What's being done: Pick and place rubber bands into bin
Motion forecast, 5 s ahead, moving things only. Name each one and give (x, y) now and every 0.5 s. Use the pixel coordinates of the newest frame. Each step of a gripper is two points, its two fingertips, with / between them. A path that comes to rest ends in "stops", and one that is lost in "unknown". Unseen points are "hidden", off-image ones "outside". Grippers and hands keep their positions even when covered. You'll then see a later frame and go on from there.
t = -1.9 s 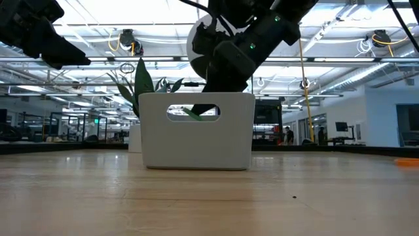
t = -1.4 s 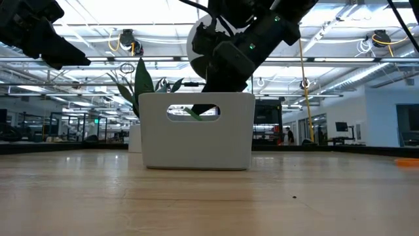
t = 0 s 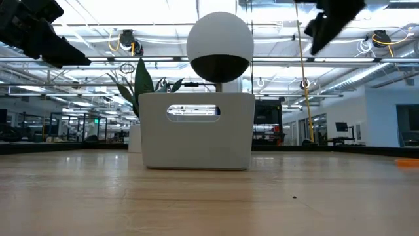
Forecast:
orange rubber band: (409, 162) (409, 162) (409, 162) (409, 162) (410, 162) (382, 137) (311, 71) hidden hidden (193, 65) (194, 125)
robot's right gripper: (315, 42)/(309, 49) (379, 116)/(363, 117) (392, 136)/(372, 135) (407, 155)/(390, 153) (404, 160)/(397, 160) (396, 156)/(396, 156) (312, 73)/(312, 73) outside outside (192, 57)/(192, 57) (194, 109)/(194, 109)

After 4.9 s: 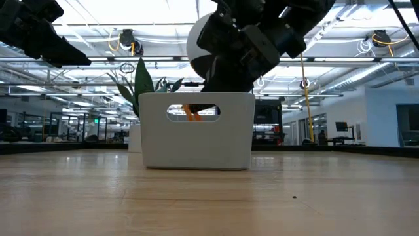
robot's left gripper: (91, 63)/(86, 59) (91, 63)/(86, 59) (92, 58)/(88, 53) (96, 46)/(92, 38) (95, 44)/(91, 35) (102, 57)/(99, 49) (103, 61)/(100, 53) (103, 61)/(100, 54) (103, 61)/(100, 54) (100, 73)/(97, 67) (97, 83)/(93, 81)
robot's right gripper: (194, 108)/(194, 108) (194, 108)/(193, 109) (205, 45)/(201, 52) (271, 1)/(266, 11) (288, 13)/(282, 23) (306, 18)/(299, 29) (314, 27)/(307, 38) (315, 35)/(310, 44) (321, 34)/(316, 44) (322, 46)/(317, 55) (320, 59)/(316, 66)

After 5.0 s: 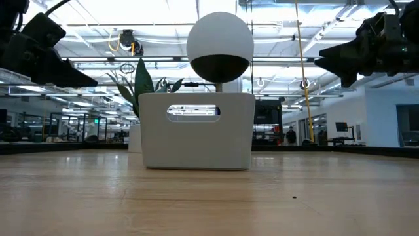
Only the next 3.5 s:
robot's right gripper: (320, 59)/(316, 66) (318, 76)/(322, 79) stops

